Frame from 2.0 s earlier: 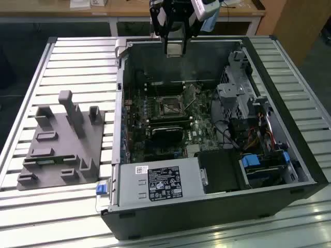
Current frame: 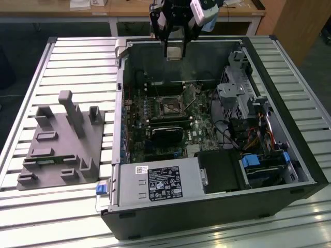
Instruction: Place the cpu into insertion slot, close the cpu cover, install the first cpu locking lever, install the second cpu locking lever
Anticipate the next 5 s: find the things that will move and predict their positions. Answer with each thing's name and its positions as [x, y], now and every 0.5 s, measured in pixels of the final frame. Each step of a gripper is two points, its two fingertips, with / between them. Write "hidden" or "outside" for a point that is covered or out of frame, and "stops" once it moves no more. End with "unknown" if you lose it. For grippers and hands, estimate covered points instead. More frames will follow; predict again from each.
square silver CPU: [174, 53] [174, 57] [174, 60] [173, 63] [173, 67] [173, 70] [173, 73] [173, 76] [173, 79] [173, 81] [173, 83]
black robot gripper: [165, 56]/[183, 57] [165, 60]/[183, 60] [165, 63]/[182, 63] [165, 66]/[182, 67] [165, 70]/[182, 70] [165, 73]/[182, 73] [165, 76]/[182, 76] [165, 79]/[182, 79] [165, 81]/[181, 81] [165, 83]/[181, 84] [165, 86]/[181, 86]

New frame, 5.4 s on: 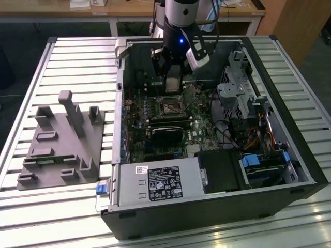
square silver CPU: [173, 85] [172, 87] [172, 89] [172, 91] [173, 92] stops
black robot gripper: [164, 87]/[181, 88] [164, 90]/[181, 90] [164, 91]/[180, 92] [164, 93]/[180, 94] [165, 94]/[180, 95] [165, 95]/[180, 95] stops

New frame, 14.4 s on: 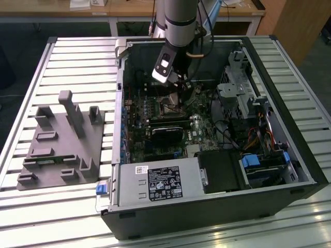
square silver CPU: [176, 99] [176, 99] [175, 99] [175, 99] [174, 99] [174, 99] [173, 100] [173, 101] [172, 102] stops
black robot gripper: [173, 93]/[179, 107] [174, 93]/[179, 107] [174, 94]/[179, 107] [173, 94]/[178, 107] [173, 94]/[177, 107] [173, 94]/[176, 107] [172, 94]/[176, 107] [172, 95]/[175, 109] [172, 96]/[174, 110] stops

